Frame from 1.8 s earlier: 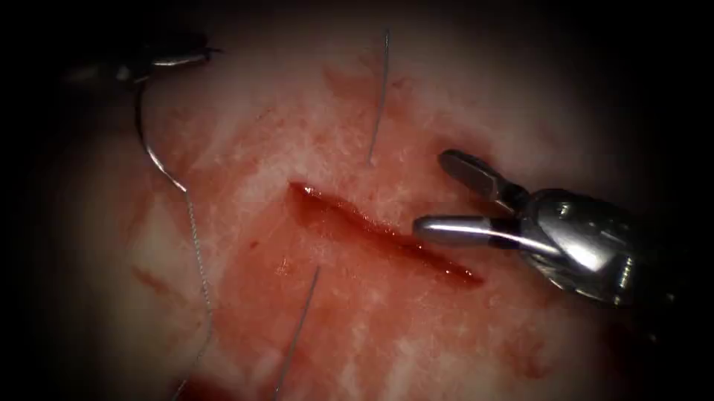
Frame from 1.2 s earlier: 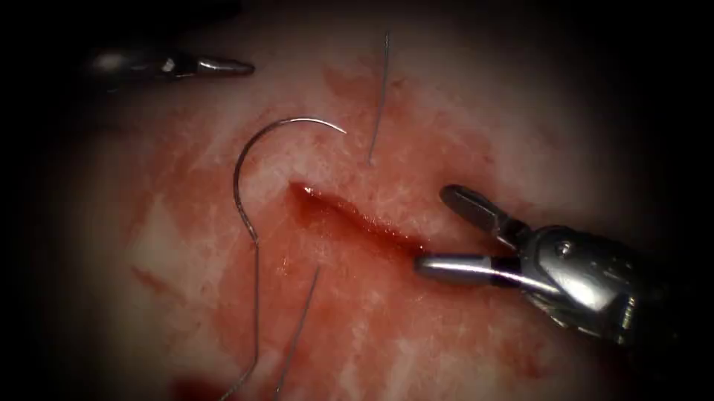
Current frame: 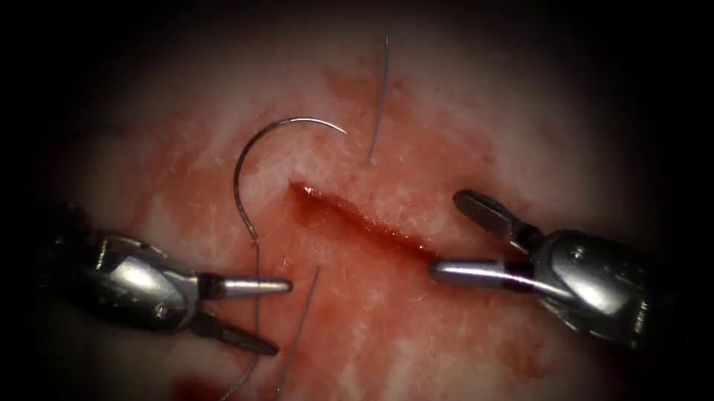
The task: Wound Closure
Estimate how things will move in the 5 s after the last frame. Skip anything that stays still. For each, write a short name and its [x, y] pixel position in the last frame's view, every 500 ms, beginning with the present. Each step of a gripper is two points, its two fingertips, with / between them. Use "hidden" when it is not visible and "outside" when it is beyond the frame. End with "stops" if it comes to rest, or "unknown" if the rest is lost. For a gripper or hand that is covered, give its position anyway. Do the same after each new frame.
blue-green suture thread: [299, 267] [299, 267] [299, 267] [297, 267] [293, 267] [293, 265] [293, 264] [300, 259] [311, 252] [310, 246] [310, 245]
left gripper: [292, 286]/[278, 351] [289, 366]/[273, 400] [296, 385]/[288, 400] [300, 380]/[297, 389] [298, 347]/[294, 361] [305, 322]/[302, 335] [306, 305]/[291, 340] [299, 272]/[270, 344] [305, 257]/[278, 341] [341, 275]/[312, 366] [360, 291]/[329, 386]
right gripper: [455, 196]/[430, 270] [456, 196]/[431, 268] [453, 198]/[428, 268] [423, 222]/[407, 297] [355, 259]/[353, 339] [287, 260]/[293, 337] [269, 278]/[278, 305] [299, 249]/[299, 262] [329, 205]/[328, 217] [332, 182]/[330, 193] [332, 178]/[329, 189]

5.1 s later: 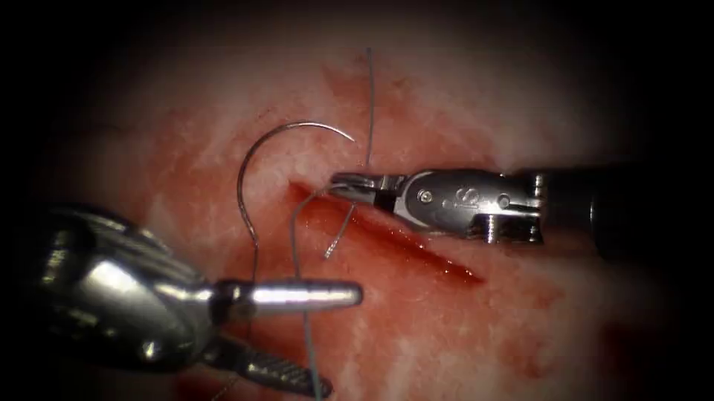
blue-green suture thread: [310, 245] [315, 247] [320, 248] [319, 246] [316, 246] [307, 247] [297, 249] [285, 245] [276, 238] [276, 233] [310, 232]
left gripper: [363, 294]/[331, 390] [293, 261]/[273, 347] [235, 235]/[222, 315] [309, 299]/[294, 374] [374, 351]/[366, 379] [326, 332]/[322, 353] [293, 307]/[290, 326] [263, 287]/[260, 304] [235, 263]/[232, 279] [226, 243]/[223, 257] [286, 238]/[282, 250]
right gripper: [331, 178]/[329, 189] [343, 187]/[340, 198] [353, 194]/[350, 205] [349, 186]/[346, 198] [343, 187]/[340, 198] [343, 187]/[341, 198] [344, 194]/[342, 205] [353, 186]/[351, 197] [368, 165]/[366, 177] [366, 155]/[364, 169] [306, 187]/[303, 200]

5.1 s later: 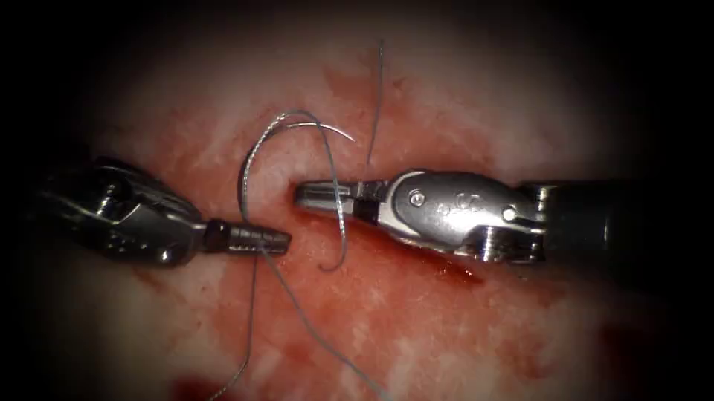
blue-green suture thread: [310, 231] [314, 238] [315, 243] [317, 244] [306, 239] [287, 230] [299, 227] [313, 227] [307, 234] [303, 239] [293, 246]
left gripper: [291, 238]/[288, 250] [335, 277]/[331, 288] [363, 309]/[359, 321] [368, 328]/[363, 342] [331, 261]/[326, 277] [271, 142]/[266, 159] [300, 100]/[295, 115] [336, 90]/[332, 104] [316, 132]/[312, 145] [302, 178]/[299, 188] [299, 203]/[296, 213]
right gripper: [297, 188]/[295, 202] [266, 188]/[263, 202] [246, 186]/[244, 200] [252, 160]/[243, 214] [266, 148]/[251, 225] [278, 154]/[260, 227] [269, 167]/[254, 236] [256, 183]/[246, 246] [256, 192]/[250, 249] [277, 177]/[270, 230] [315, 150]/[297, 205]

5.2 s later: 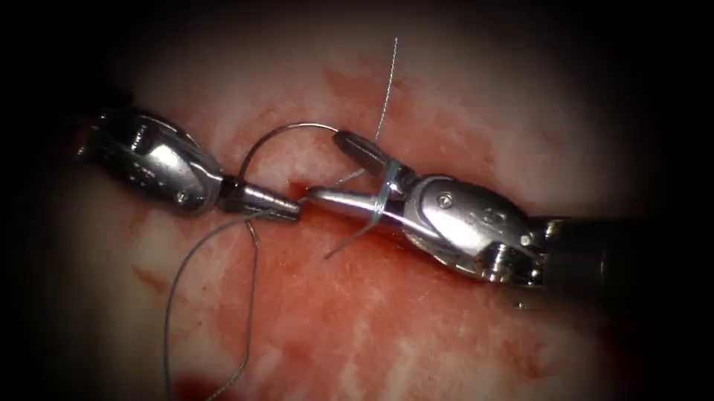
blue-green suture thread: [287, 250] [299, 238] [308, 230] [310, 227] [308, 226] [306, 225] [306, 227] [292, 236] [304, 209] [356, 204] [367, 206]
left gripper: [301, 208]/[298, 218] [317, 187]/[314, 198] [350, 151]/[347, 163] [364, 136]/[361, 149] [364, 135]/[361, 148] [364, 134]/[361, 147] [360, 137]/[357, 149] [319, 109]/[317, 120] outside outside outside
right gripper: [335, 136]/[309, 194] [378, 110]/[344, 159] [405, 86]/[363, 130] [409, 72]/[365, 113] [400, 66]/[356, 104] [390, 60]/[347, 95] [369, 79]/[363, 90] [357, 116]/[348, 125] [318, 166]/[308, 174] [316, 227]/[305, 235] [315, 248]/[304, 258]

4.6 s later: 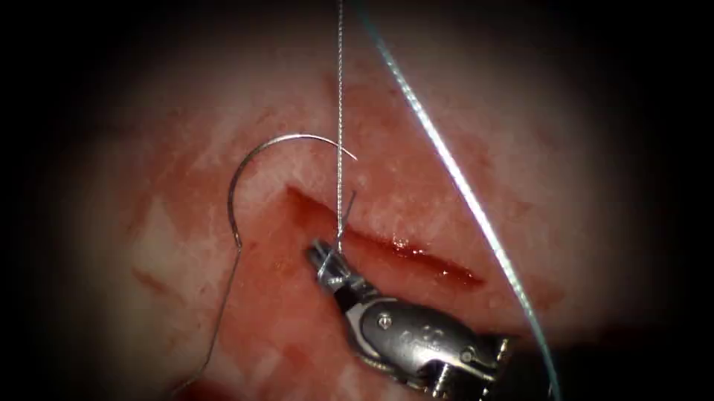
blue-green suture thread: [368, 204] [367, 206] [360, 208] [378, 209] [380, 210] [379, 210] [386, 209] [392, 209] [403, 206] [416, 202] [432, 198]
left gripper: outside outside outside outside outside [334, 185]/[315, 151] [345, 172]/[332, 148] [356, 160]/[350, 146] [359, 159]/[357, 149] [357, 167]/[356, 155] [360, 156]/[360, 143]
right gripper: [318, 239]/[307, 248] [315, 251]/[303, 261] [312, 277]/[301, 285] [320, 279]/[308, 287] [317, 277]/[305, 285] [313, 275]/[301, 283] stops

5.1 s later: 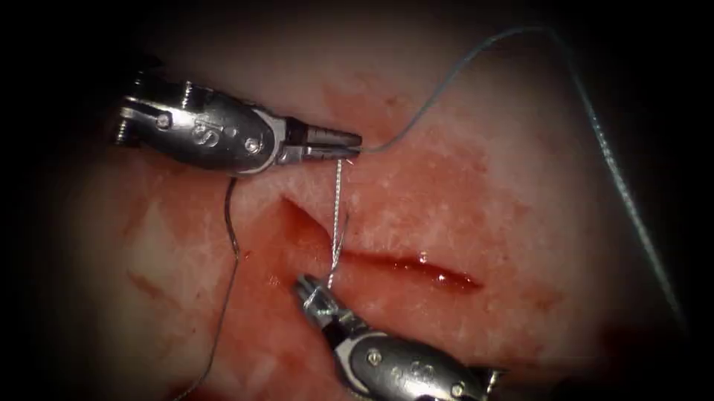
blue-green suture thread: [435, 197] [430, 197] [388, 212] [358, 208] [340, 205] [314, 217] [295, 228] [285, 231] [282, 229] stops
left gripper: [360, 153]/[361, 140] [374, 121]/[376, 110] [380, 60]/[383, 50] [384, 31]/[385, 20] outside [359, 51]/[356, 45] [335, 73]/[331, 44] [295, 109]/[288, 43] [267, 102]/[258, 32] [185, 118]/[175, 52] [258, 165]/[244, 120]
right gripper: [308, 275]/[296, 284] [303, 265]/[292, 273] [307, 285]/[298, 293] [306, 288]/[296, 295] [303, 294]/[293, 301] [295, 318]/[285, 325] [292, 334]/[282, 341] [294, 335]/[284, 343] [291, 335]/[281, 343] [280, 336]/[270, 344] [274, 338]/[265, 346]

